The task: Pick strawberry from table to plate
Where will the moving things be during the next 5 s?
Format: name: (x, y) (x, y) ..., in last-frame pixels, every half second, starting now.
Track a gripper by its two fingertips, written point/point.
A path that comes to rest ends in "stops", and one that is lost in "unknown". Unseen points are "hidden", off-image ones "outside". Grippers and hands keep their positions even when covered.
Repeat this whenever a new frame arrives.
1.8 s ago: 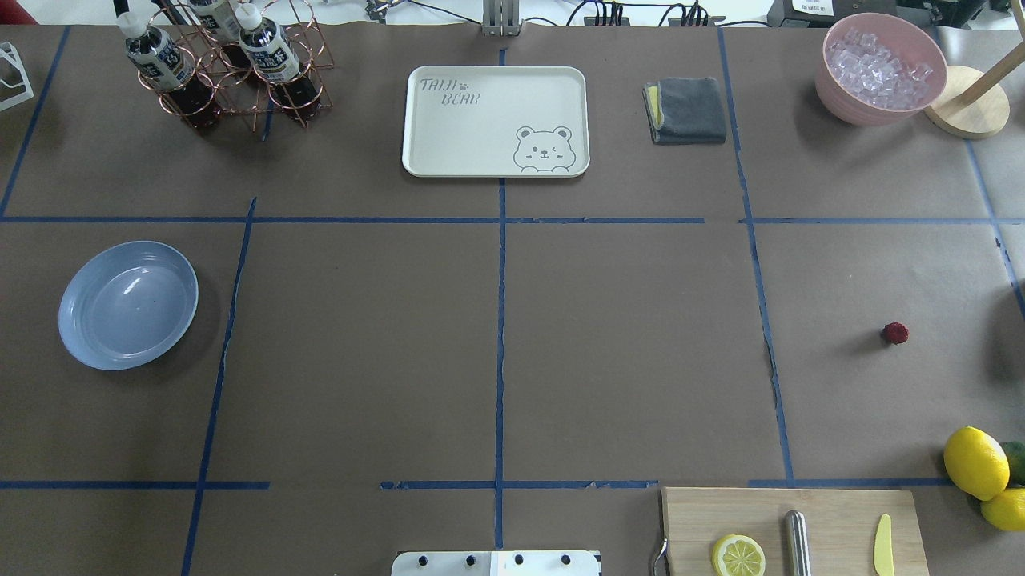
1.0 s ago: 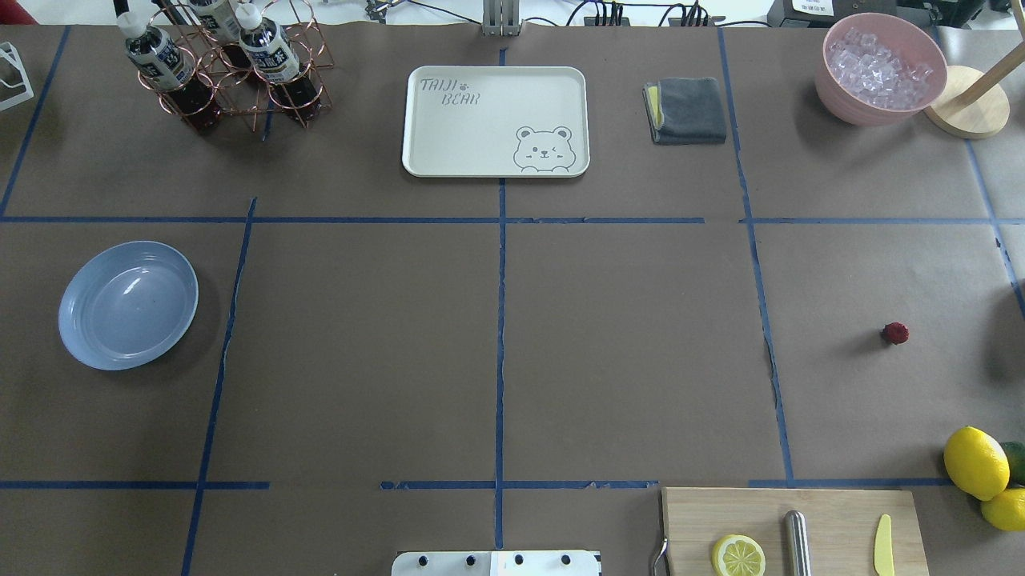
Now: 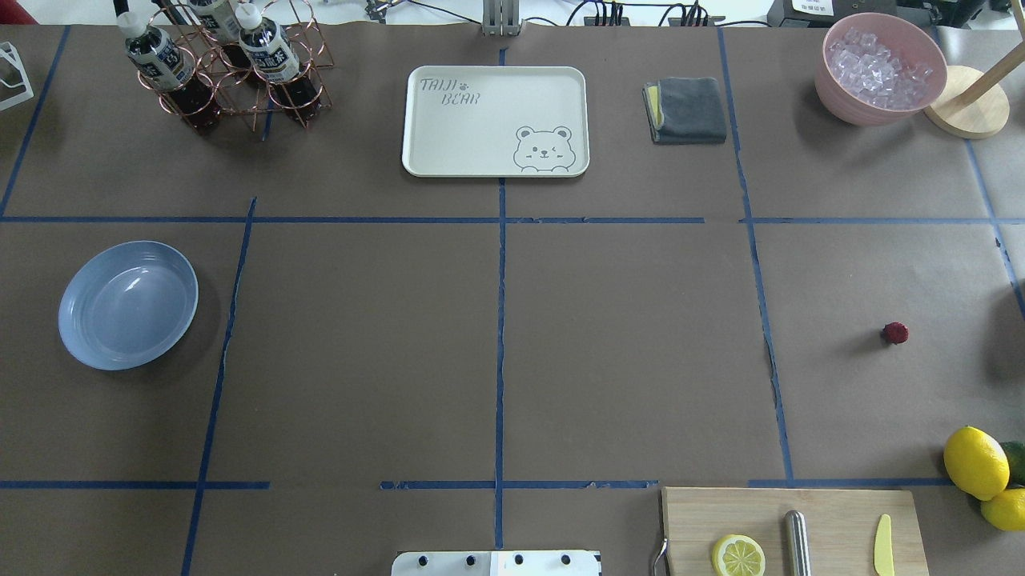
blue plate: (128, 304) (128, 304) (128, 304) (130, 306) (155, 307) (239, 262) (427, 285) (472, 303) (488, 319) (498, 330) (498, 330)
robot's left gripper: outside outside/(8, 252) (42, 281)/(67, 284) (69, 301)/(89, 304) (94, 297)/(95, 297) (179, 254)/(181, 254) (367, 275)/(369, 275) (425, 318)/(427, 318) (434, 324)/(438, 324) (376, 284)/(423, 289) (131, 155)/(186, 181)
robot's right gripper: outside outside outside outside outside outside outside outside outside outside (1001, 171)/outside

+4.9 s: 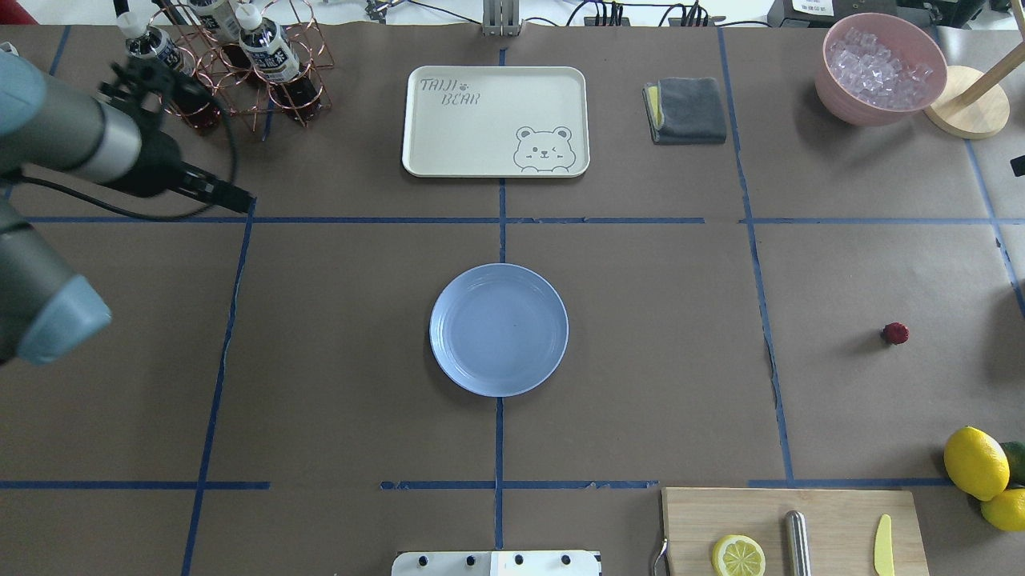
red strawberry: (895, 333) (895, 333) (895, 333) (895, 333) (895, 333) hidden hidden hidden (777, 275) hidden hidden
robot's left gripper: (194, 183)/(249, 205) outside outside outside outside outside outside outside outside stops
robot's right gripper: (1012, 170)/outside (939, 189)/(992, 171) (847, 258)/(904, 242) (870, 309)/(919, 292) (880, 328)/(924, 313) (876, 333)/(916, 319) (878, 332)/(904, 323) (846, 309)/(863, 303) (678, 259)/(698, 256) (530, 275)/(550, 274) (496, 313)/(515, 312)

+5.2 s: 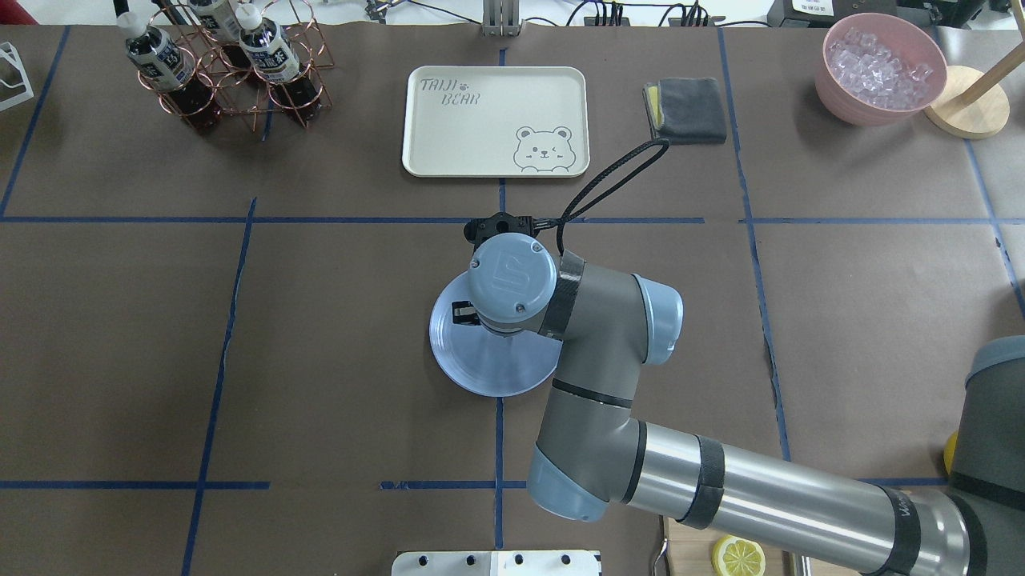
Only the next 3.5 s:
robot's right gripper: (493, 322)/(512, 321) (492, 329)/(511, 327) (475, 312)/(531, 307) (588, 205)/(647, 194) (854, 135)/(910, 110) outside outside outside

